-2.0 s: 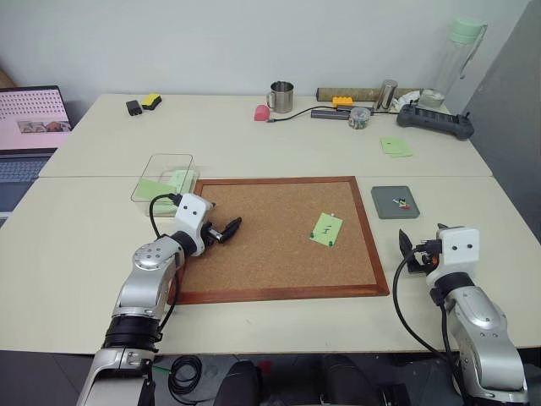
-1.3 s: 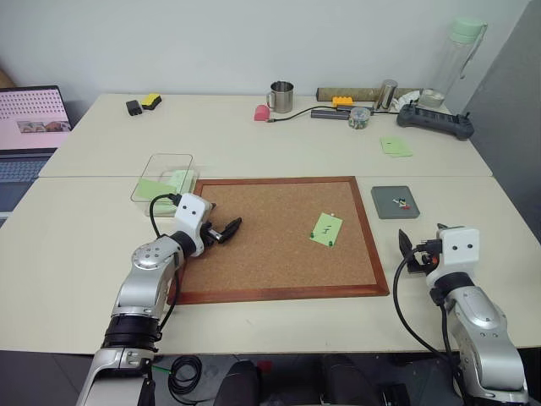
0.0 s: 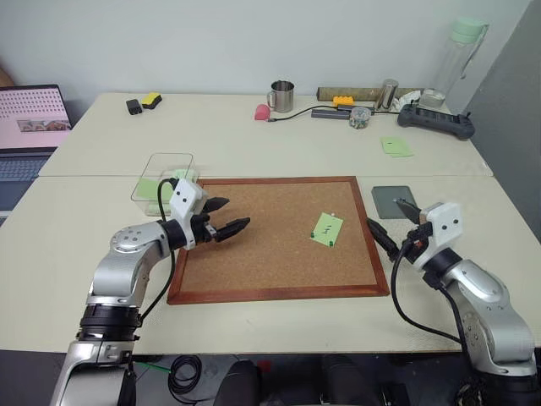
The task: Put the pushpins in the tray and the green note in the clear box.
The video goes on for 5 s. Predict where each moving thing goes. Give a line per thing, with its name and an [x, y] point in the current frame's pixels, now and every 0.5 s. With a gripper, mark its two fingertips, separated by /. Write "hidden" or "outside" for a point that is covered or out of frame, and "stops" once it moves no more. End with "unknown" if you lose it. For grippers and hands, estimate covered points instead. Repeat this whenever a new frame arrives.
left gripper: [250, 219]/[229, 200] [270, 243]/[260, 223] [277, 235]/[276, 232] [280, 249]/[279, 246] stops
right gripper: [367, 218]/[394, 200] [340, 222]/[365, 201] [327, 220]/[352, 201] [324, 221]/[348, 203] [320, 219]/[337, 208] [326, 216]/[332, 211] [340, 206]/[342, 204] [358, 193]/[361, 190] [378, 193]/[386, 190] [386, 200]/[404, 197] [354, 222]/[373, 210]

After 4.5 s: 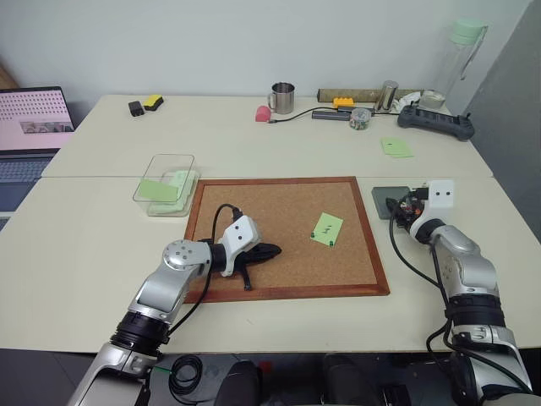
green pushpin: [330, 244] [330, 244] [330, 244] [330, 244] [330, 244] [336, 221] hidden hidden hidden [385, 206] [385, 206]
right gripper: [386, 200]/[404, 197] [354, 222]/[373, 210] [323, 244]/[342, 223] [322, 245]/[331, 233] [327, 243]/[329, 240] [333, 219]/[335, 217] [394, 193]/[396, 190] [382, 195]/[407, 189] [323, 219]/[345, 200] [297, 241]/[311, 222] [300, 238]/[306, 230]

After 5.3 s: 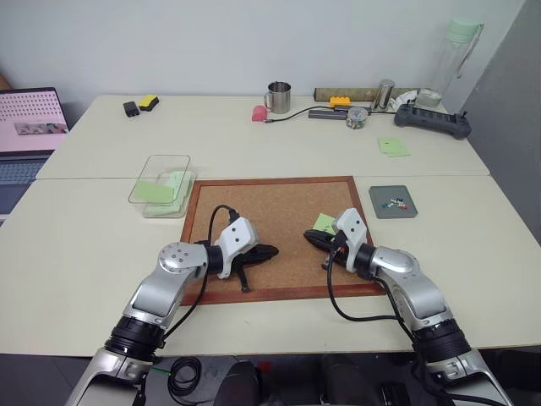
green pushpin: [308, 235] [304, 231] [302, 242] [289, 233] [320, 189] [312, 186] [303, 183] [298, 182] [300, 184] hidden hidden
green note: [325, 230] [322, 222] [325, 239] [307, 244] [325, 209] [313, 208] [302, 207] [296, 206] [287, 208] [313, 224] [317, 229]
left gripper: [279, 252]/[278, 250] [279, 252]/[278, 250] [290, 213]/[290, 211] [296, 206]/[296, 204] [286, 206]/[274, 202] [294, 205]/[283, 202] [302, 204]/[292, 201] [304, 202]/[302, 200] [294, 205]/[292, 203] [324, 224]/[323, 222] [328, 230]/[327, 227]
right gripper: [303, 234]/[305, 232] [301, 230]/[303, 228] [299, 243]/[300, 239] [287, 234]/[287, 231] [317, 188]/[320, 185] [308, 185]/[310, 182] [299, 182]/[301, 179] [295, 181]/[297, 178] [297, 183]/[299, 179] [378, 193]/[380, 190] [390, 197]/[400, 196]

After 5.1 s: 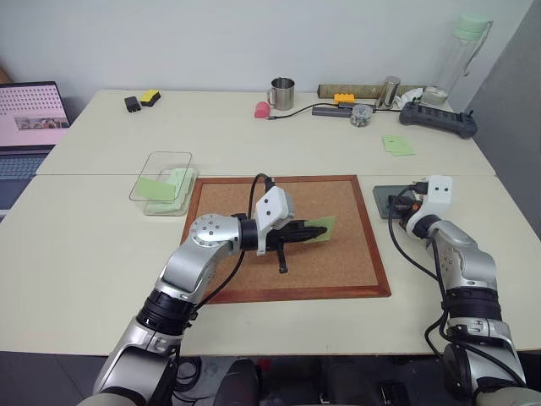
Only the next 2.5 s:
green note: [317, 229] [310, 227] [231, 191] [164, 165] [164, 176] [164, 185]
left gripper: [327, 230]/[326, 228] [320, 225]/[320, 222] [236, 190]/[235, 188] [169, 164]/[159, 162] [214, 186]/[196, 174] [250, 204]/[226, 183]
right gripper: [389, 198]/[401, 197] [385, 181]/[418, 179] [344, 187]/[371, 172] [311, 191]/[333, 166] [329, 209]/[350, 185] [344, 222]/[364, 200]

